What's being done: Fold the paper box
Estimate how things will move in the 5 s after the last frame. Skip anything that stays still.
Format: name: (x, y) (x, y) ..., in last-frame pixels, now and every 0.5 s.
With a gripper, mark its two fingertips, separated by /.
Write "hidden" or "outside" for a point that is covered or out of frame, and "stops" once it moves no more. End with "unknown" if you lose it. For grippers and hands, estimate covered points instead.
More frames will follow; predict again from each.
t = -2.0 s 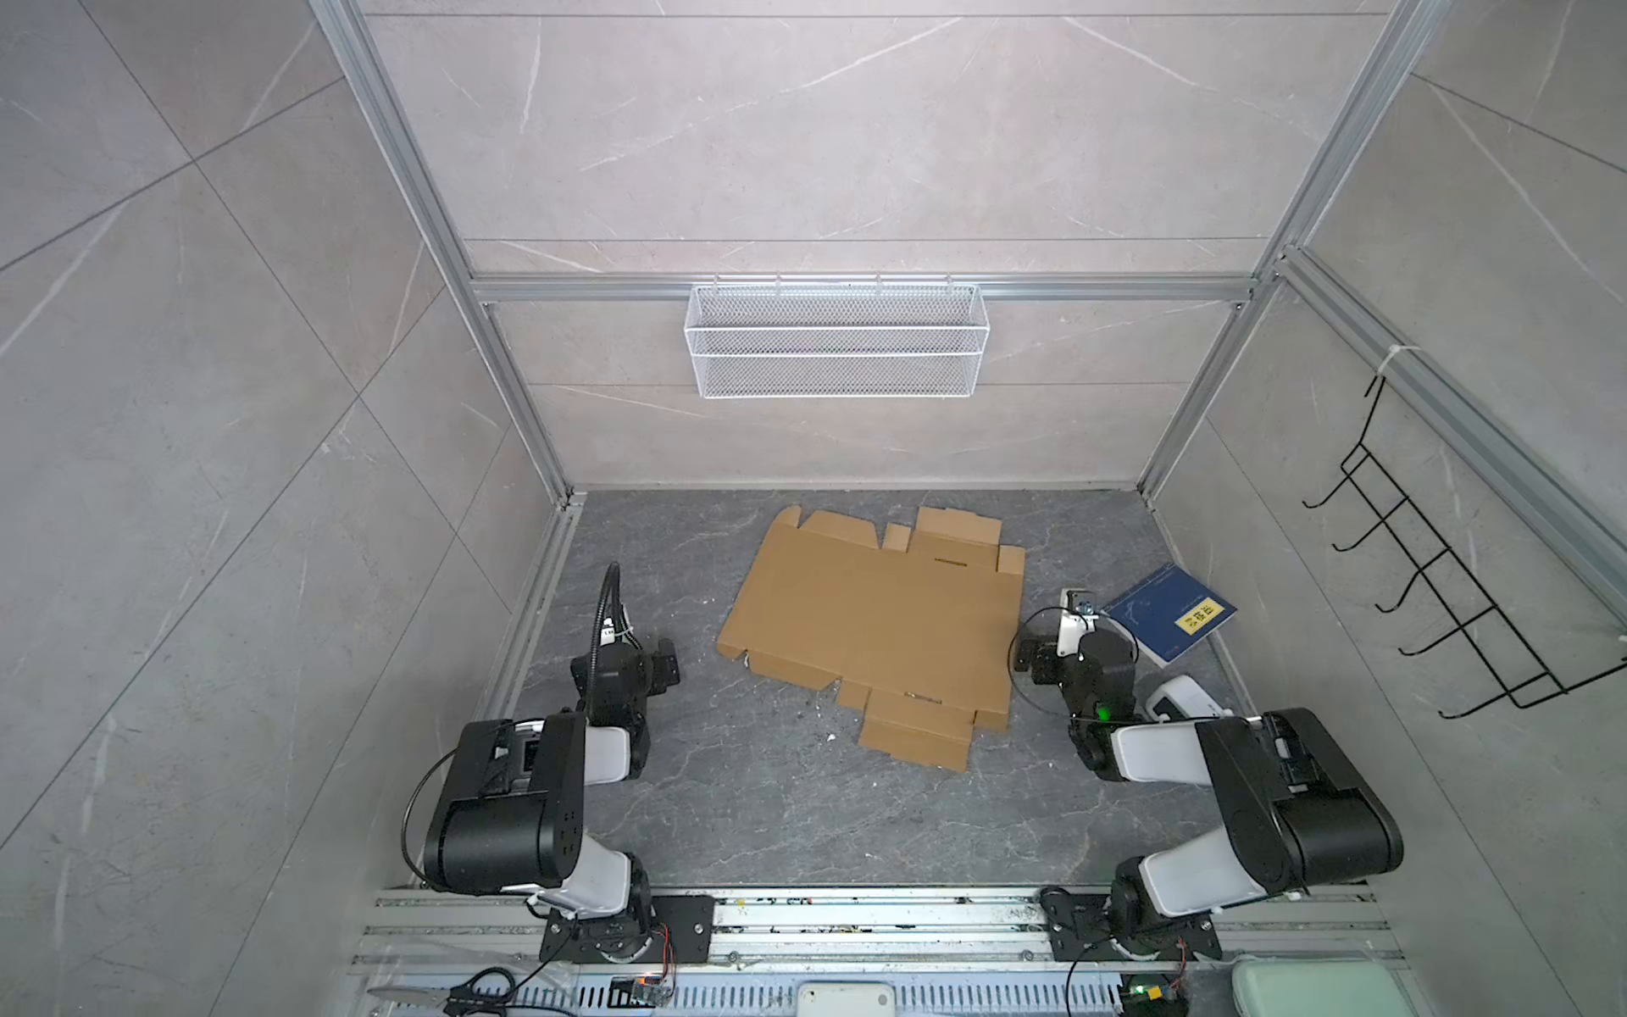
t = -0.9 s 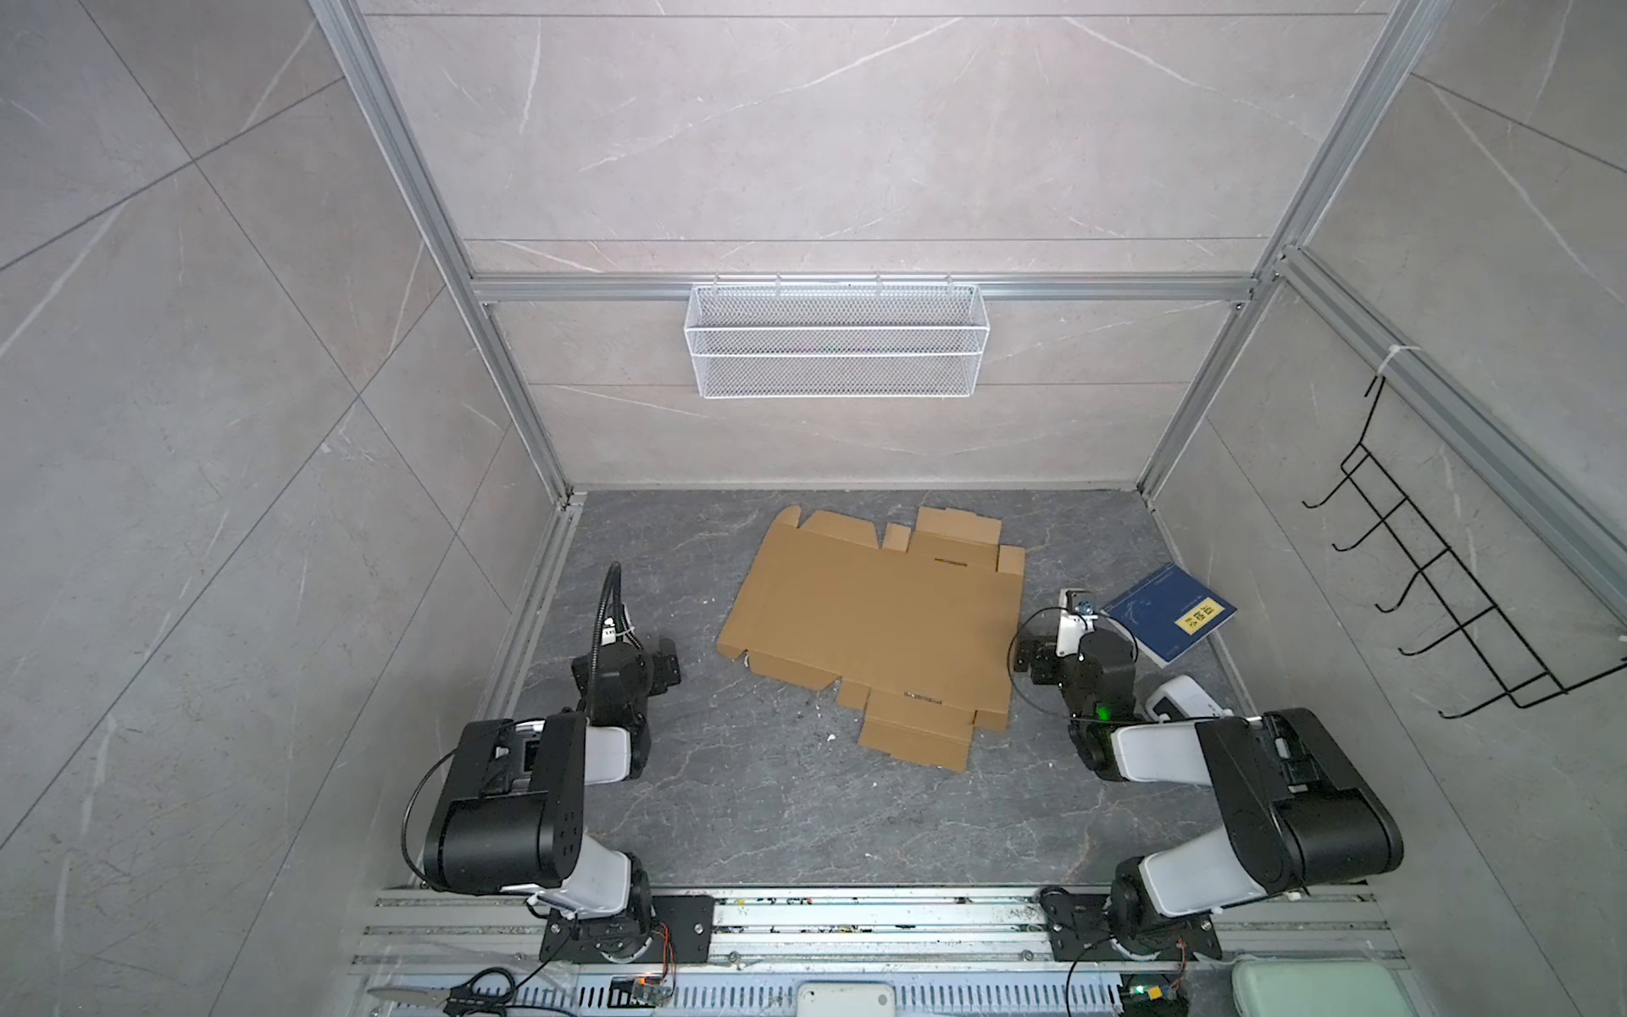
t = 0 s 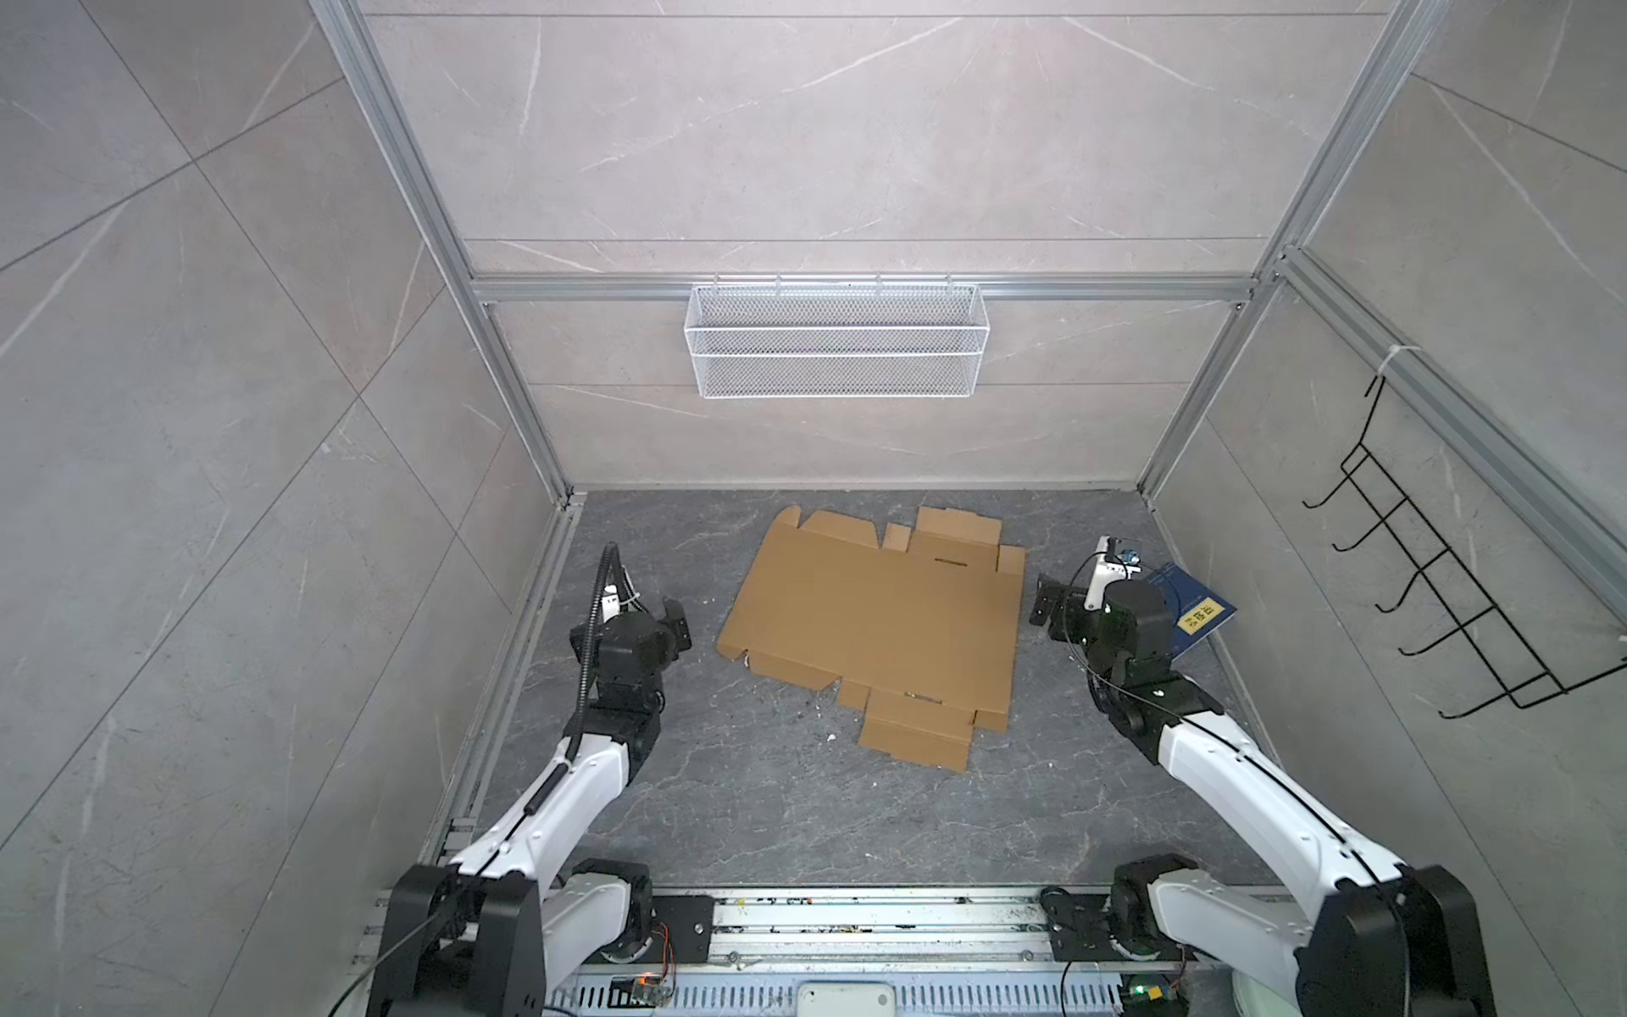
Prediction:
brown cardboard box blank: (882, 625) (882, 625) (882, 625) (882, 625) (882, 626) (882, 628) (869, 630) (850, 631) (841, 620) stops
left gripper: (577, 631)/(674, 603) (681, 570)/(702, 605) (819, 597)/(821, 636) (838, 587)/(840, 625) (839, 600)/(840, 638) (835, 618)/(836, 656) (822, 642)/(822, 681) (806, 656)/(807, 697) (803, 623)/(808, 664) (792, 615)/(795, 655) (786, 620)/(791, 658)
right gripper: (1040, 580)/(1108, 575) (1014, 636)/(1022, 603) (1004, 661)/(1022, 633) (1021, 674)/(1045, 648) (1014, 674)/(1037, 652) (1002, 672)/(1021, 653) (987, 677)/(1006, 658) (971, 673)/(991, 653) (958, 621)/(978, 603) (943, 584)/(964, 564) (935, 592)/(955, 571)

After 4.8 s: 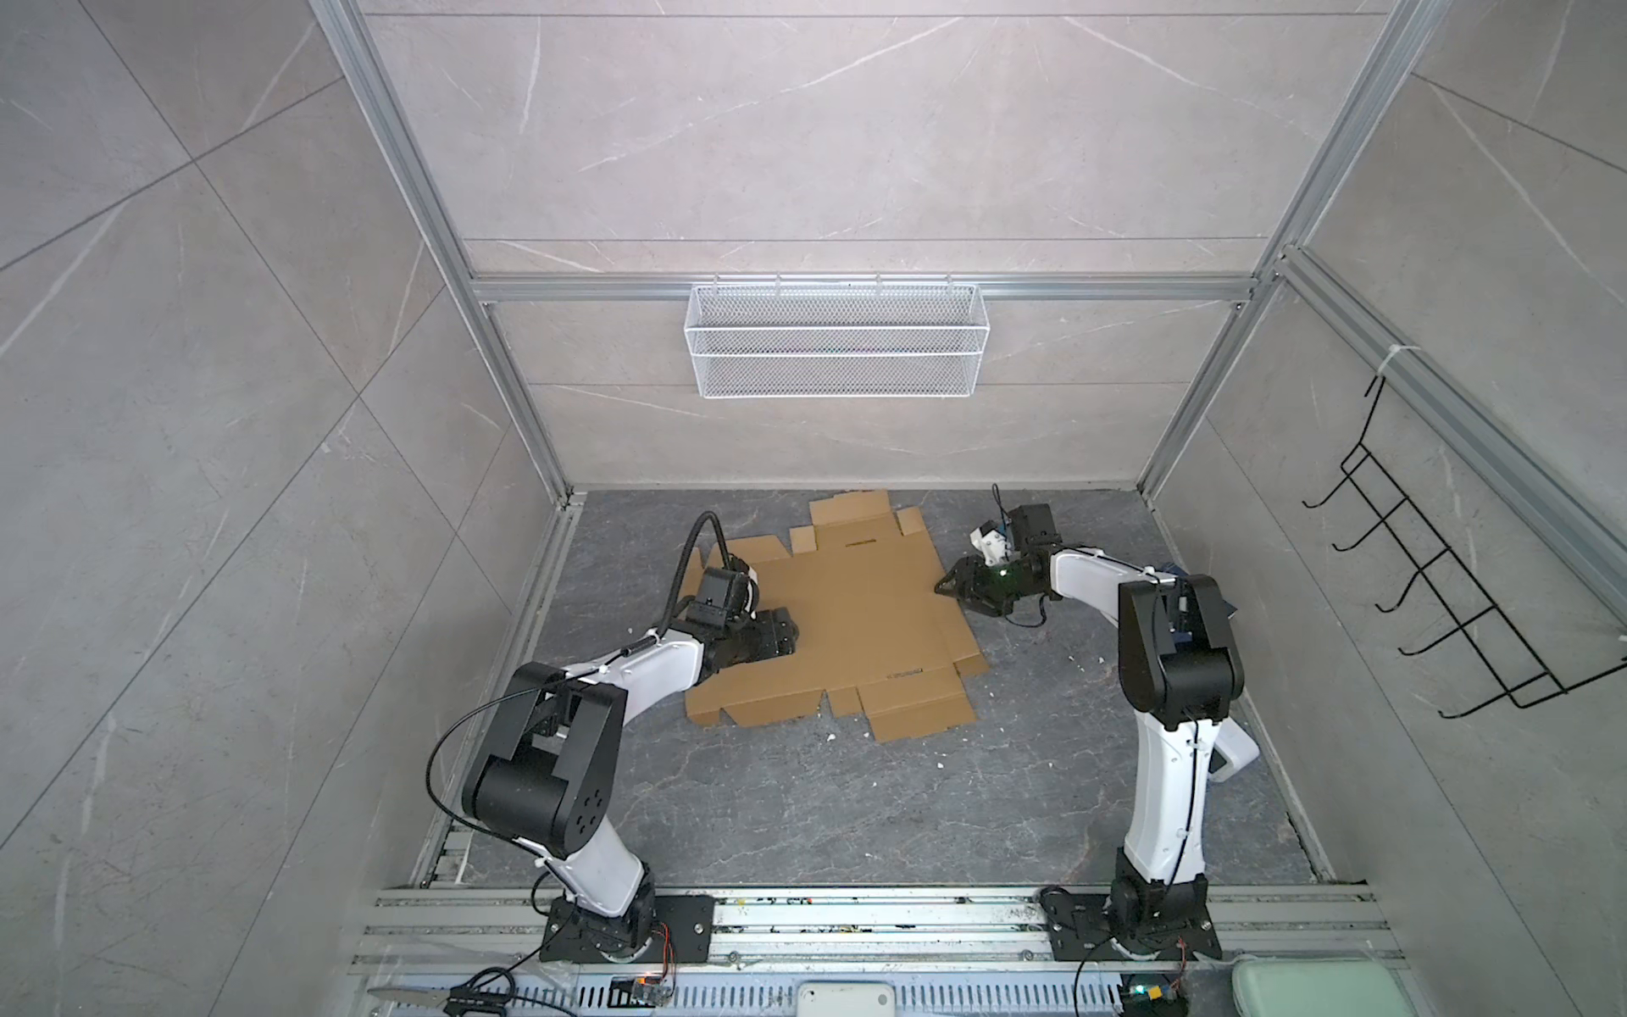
brown cardboard box blank: (836, 620) (829, 623) (829, 623) (831, 625) (845, 650) (865, 663) (873, 672) (874, 720) (876, 718) (869, 686) (859, 694)
left gripper: (788, 613)/(793, 651) (783, 633)/(788, 671) (783, 636)/(788, 672) (787, 649)/(790, 684) (789, 632)/(787, 669) (773, 610)/(769, 647) (729, 605)/(730, 639) (716, 588)/(718, 619) (739, 572)/(741, 601) (750, 572)/(750, 600) (758, 573)/(758, 602)
right gripper: (936, 590)/(956, 570) (933, 595)/(953, 575) (928, 578)/(948, 560) (922, 588)/(941, 570) (926, 595)/(930, 576) (921, 584)/(913, 566) (895, 591)/(889, 577) (877, 627)/(875, 614) (875, 632)/(873, 619) (866, 629)/(866, 614) (857, 639)/(857, 624)

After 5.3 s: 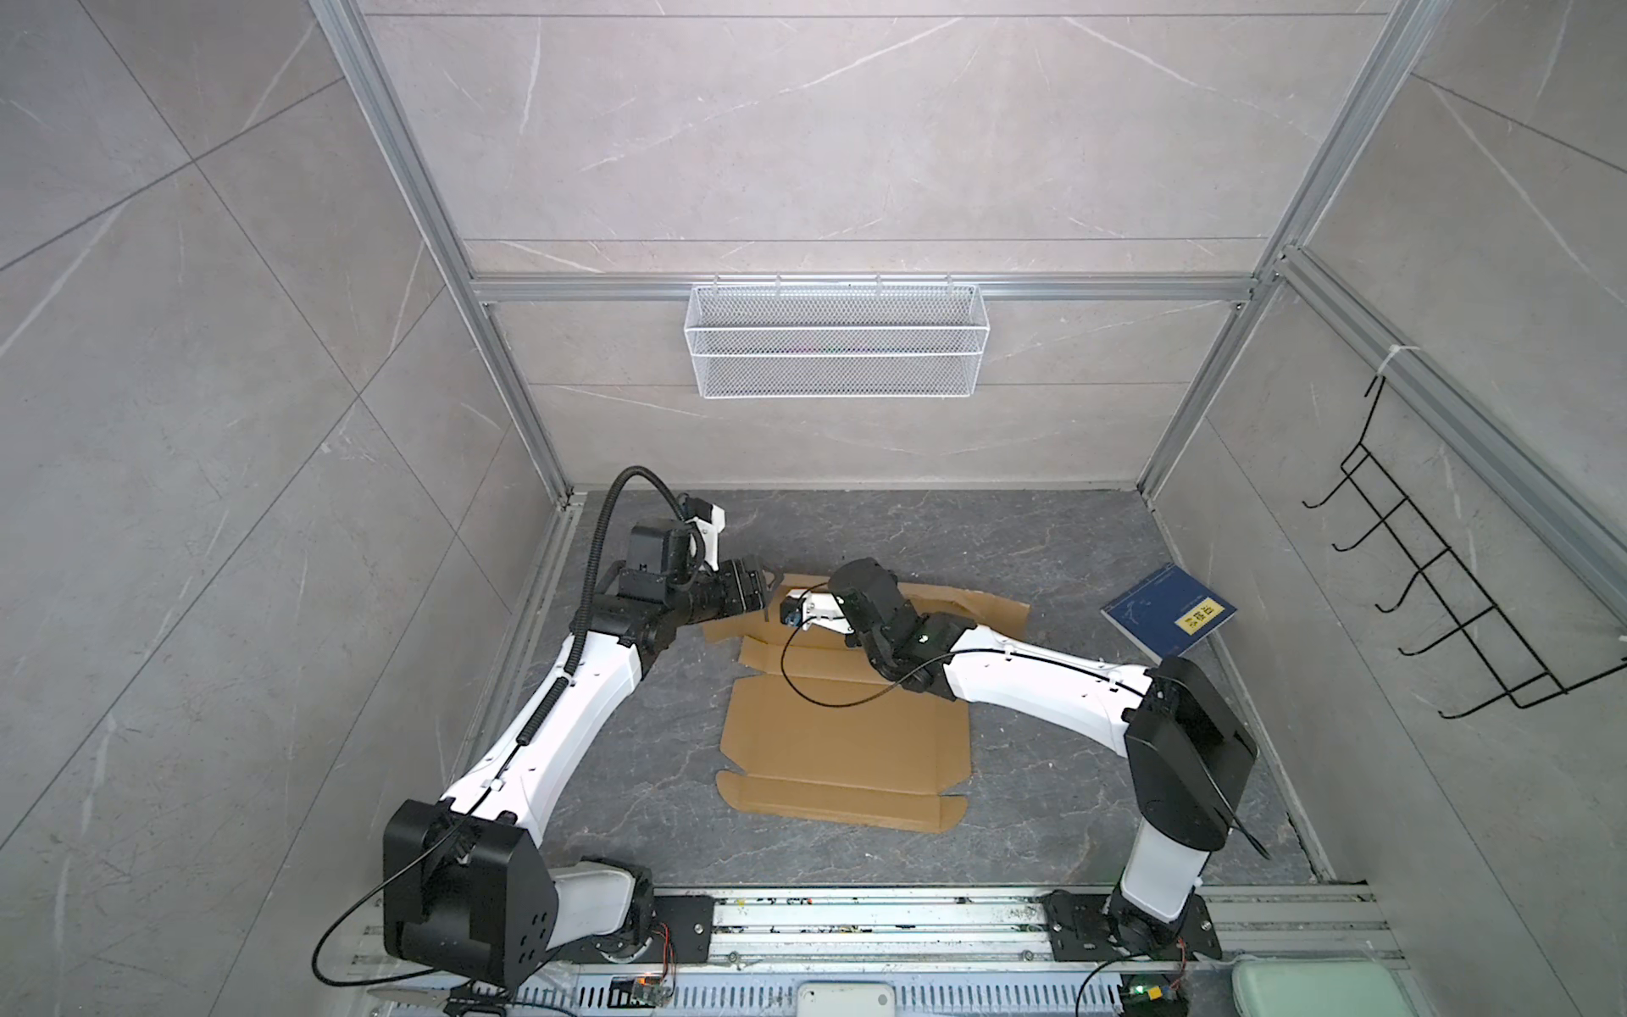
left gripper: (765, 575)/(765, 605) (786, 582)/(783, 608) (770, 575)/(770, 605) (786, 580)/(783, 605) (793, 582)/(791, 608) (795, 582)/(793, 605) (780, 582)/(780, 605) (721, 610)/(719, 632) (721, 646)/(716, 665) (742, 633)/(737, 652) (763, 623)/(759, 643)
right gripper: (854, 643)/(854, 628) (854, 646)/(854, 631) (854, 646)/(854, 631) (854, 646)/(854, 631) (859, 646)/(859, 631) (854, 643)/(855, 627) (852, 603)/(857, 582) stops

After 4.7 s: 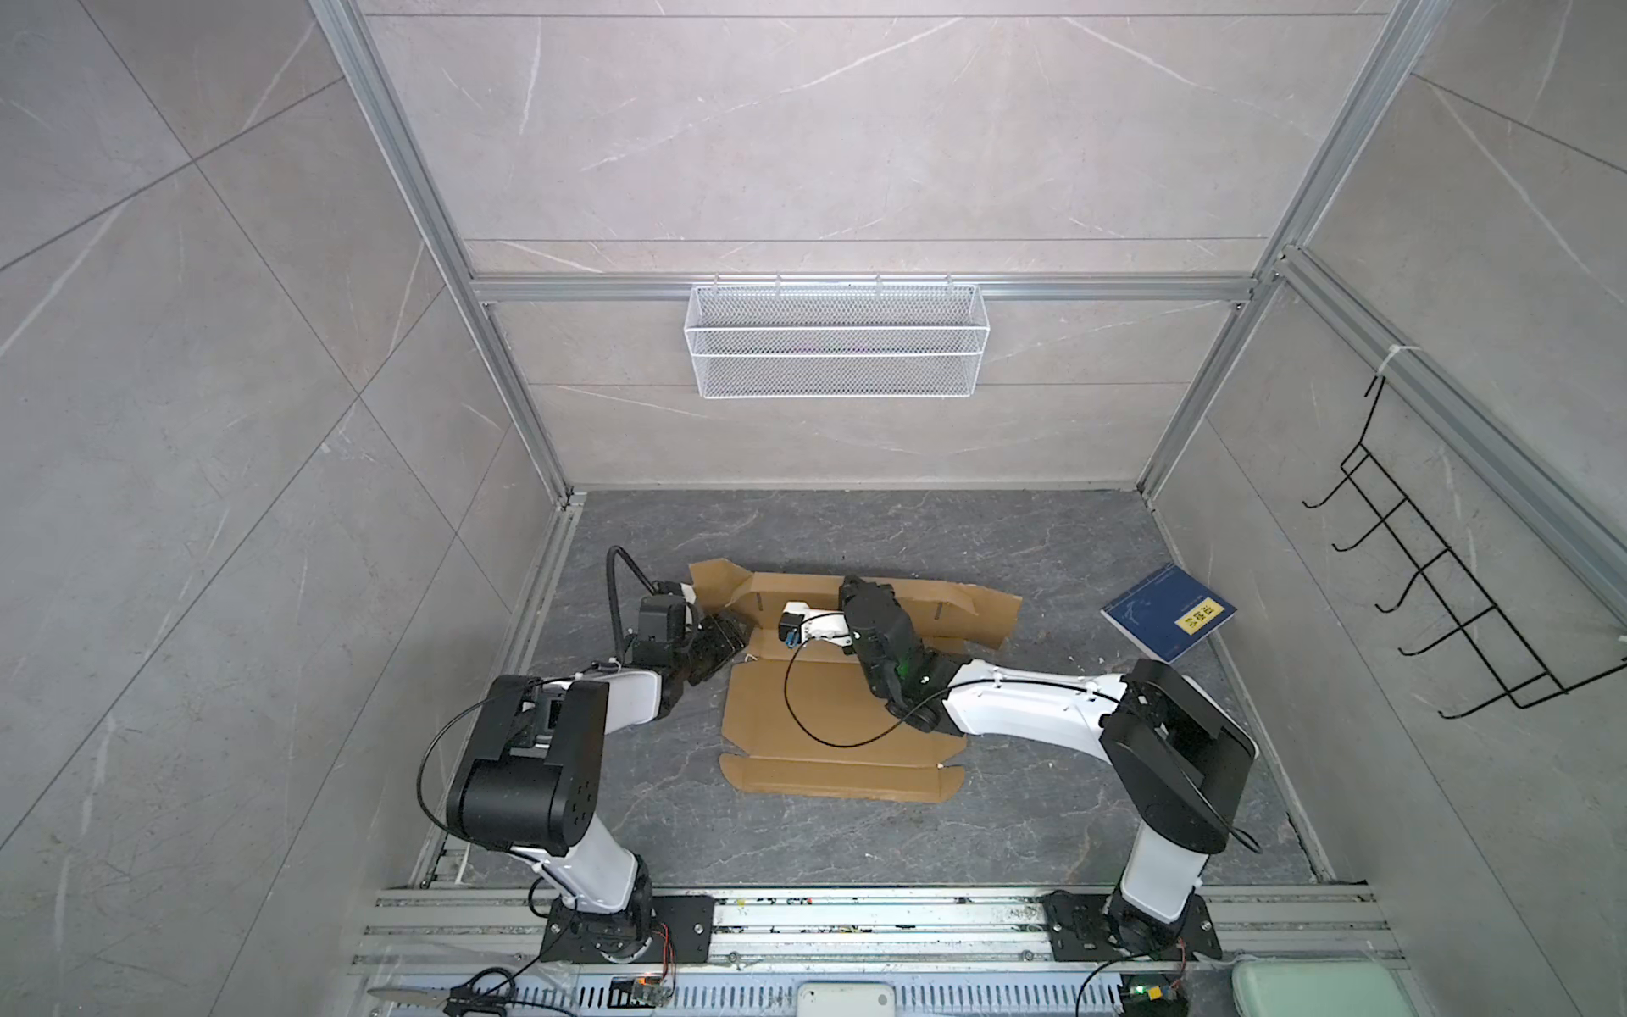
left gripper: (747, 623)/(742, 643) (773, 623)/(770, 643) (725, 609)/(728, 638) (687, 594)/(694, 631) (691, 578)/(692, 620) (705, 581)/(702, 619) (720, 588)/(712, 621) (721, 590)/(711, 623) (724, 592)/(714, 626) (746, 590)/(736, 627) (760, 585)/(752, 625)

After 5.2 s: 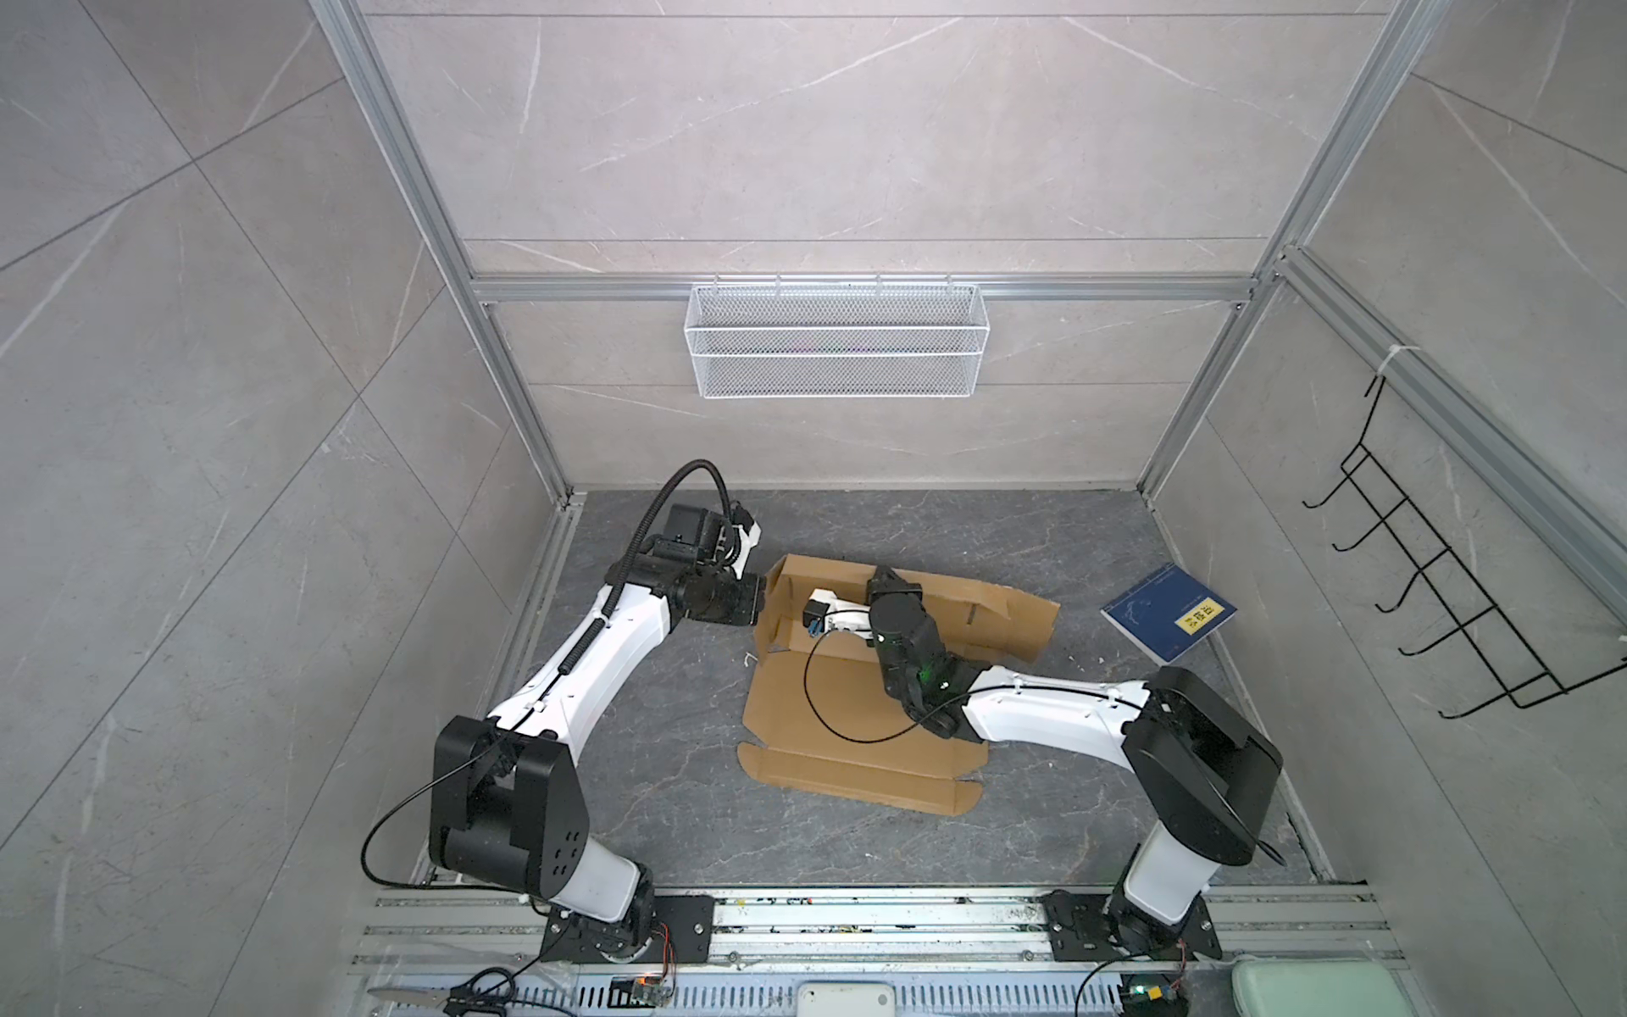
brown cardboard box blank: (880, 679) (880, 686) (881, 698) (883, 710) stops
left gripper: (763, 582)/(758, 623) (768, 597)/(763, 641) (772, 604)/(767, 648) (777, 610)/(772, 655) (780, 615)/(775, 661) (786, 618)/(778, 664) (788, 618)/(780, 664) (788, 618)/(780, 664) (788, 617)/(780, 663) (788, 613)/(780, 659) (783, 601)/(775, 647)
right gripper: (877, 585)/(882, 567) (872, 595)/(880, 577) (868, 611)/(889, 609) (865, 628)/(898, 641) (857, 641)/(900, 664) (854, 600)/(897, 615) (862, 600)/(900, 610) (854, 613)/(891, 623) (844, 624)/(877, 635) stops

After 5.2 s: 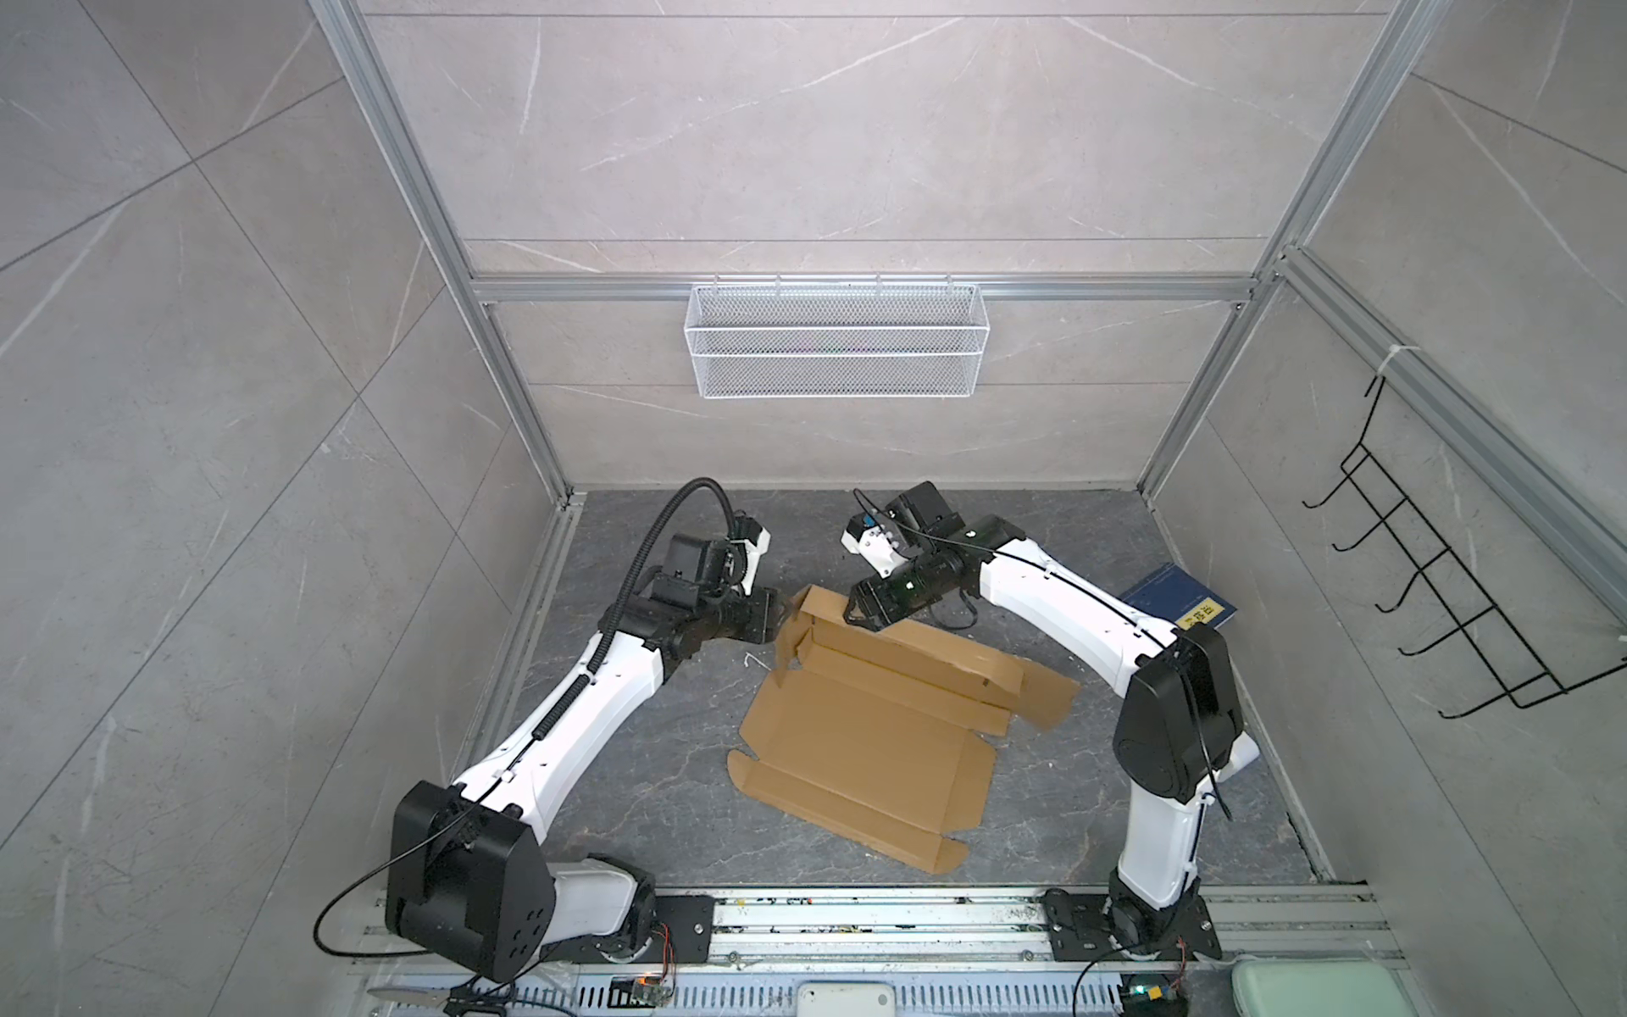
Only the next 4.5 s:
left gripper: (780, 595)/(773, 641) (761, 608)/(754, 641) (777, 622)/(765, 655) (801, 638)/(784, 673) (812, 643)/(792, 684) (815, 636)/(797, 685) (810, 633)/(793, 682) (804, 631)/(787, 676) (806, 625)/(784, 668) (808, 617)/(782, 656)

